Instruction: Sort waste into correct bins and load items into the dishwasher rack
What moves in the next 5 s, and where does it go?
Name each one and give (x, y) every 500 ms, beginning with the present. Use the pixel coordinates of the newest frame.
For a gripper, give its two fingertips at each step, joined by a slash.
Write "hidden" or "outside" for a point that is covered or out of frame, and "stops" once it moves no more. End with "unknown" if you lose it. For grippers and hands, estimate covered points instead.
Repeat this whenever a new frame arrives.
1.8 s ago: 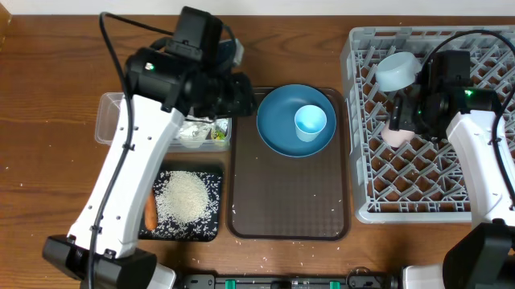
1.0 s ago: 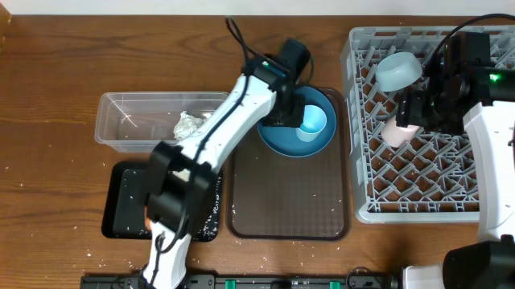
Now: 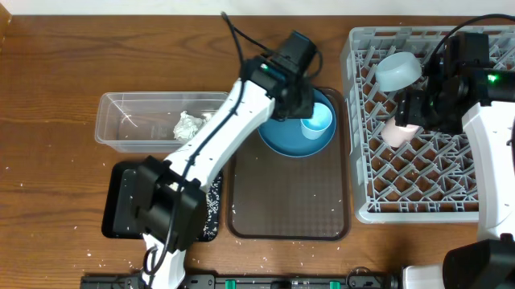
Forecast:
light blue cup: (316, 120) (314, 121) (307, 116) (277, 60) (310, 70) (330, 84) (336, 89) (343, 87) (374, 88) (427, 129) (447, 157)
robot's left gripper: (291, 109)/(309, 109) (294, 123)/(311, 123) (290, 116)/(291, 115) (253, 58)/(253, 58) (296, 78)/(296, 78) (312, 90)/(312, 89) (317, 95)/(319, 93) (299, 98)/(309, 93) (258, 109)/(271, 105) (253, 120)/(268, 118) (258, 127)/(272, 127)
robot's right gripper: (397, 116)/(431, 121) (397, 116)/(431, 121) (396, 116)/(432, 121) (355, 114)/(382, 107) (360, 104)/(360, 78) (341, 113)/(336, 80) (337, 107)/(334, 84) (345, 101)/(345, 81) (376, 89)/(389, 84) (434, 130)/(460, 140) (439, 149)/(466, 160)

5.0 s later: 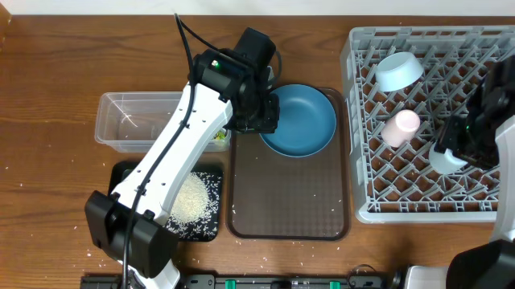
light blue cup: (447, 157) (442, 165) (429, 167) stops
dark blue plate: (296, 120) (296, 120) (296, 120) (296, 120) (296, 120) (296, 120) (297, 120) (297, 120) (299, 120) (306, 126) (372, 85)
robot's left gripper: (258, 127)/(272, 127) (258, 125)/(273, 125) (258, 125)/(273, 124) (217, 108)/(234, 104) (164, 104)/(200, 91) (116, 110)/(153, 88) stops
robot's right gripper: (439, 149)/(466, 160) (433, 158)/(459, 168) (428, 156)/(465, 171) (400, 142)/(430, 155) (335, 133)/(356, 133) (271, 137)/(298, 123) (251, 146)/(272, 134) (264, 144)/(268, 142) (267, 147)/(275, 143) (273, 145)/(273, 145) (323, 84)/(323, 84)

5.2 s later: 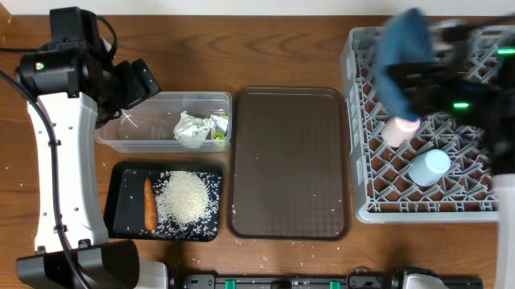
dark blue plate: (404, 64) (439, 64) (455, 79) (463, 98) (466, 122) (467, 127) stops
robot's right gripper: (396, 68)/(396, 68) (449, 62)/(449, 62) (475, 75)/(475, 75) outside/(513, 98) outside (465, 84)/(482, 99) (364, 79)/(405, 81) (345, 83)/(387, 82) (356, 76)/(401, 73) (451, 138)/outside (468, 246)/outside

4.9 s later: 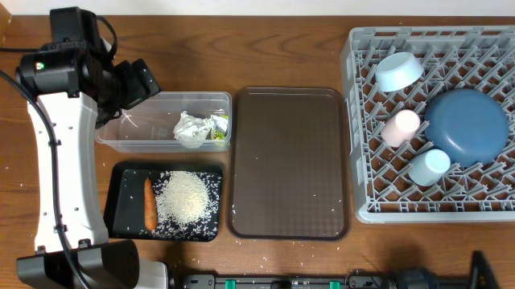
robot's left gripper: (115, 111)/(153, 88) (115, 111)/(153, 88) (115, 111)/(153, 88) (115, 111)/(153, 88) (115, 111)/(153, 88) (115, 111)/(153, 88) (115, 112)/(153, 89) (123, 162)/(167, 143) (139, 240)/(178, 221) (138, 187)/(172, 172) (143, 162)/(176, 155)
robot's right gripper: (479, 244)/outside (438, 203)/(503, 204) (401, 154)/(450, 154) (384, 159)/(427, 159) (378, 164)/(421, 163) stops

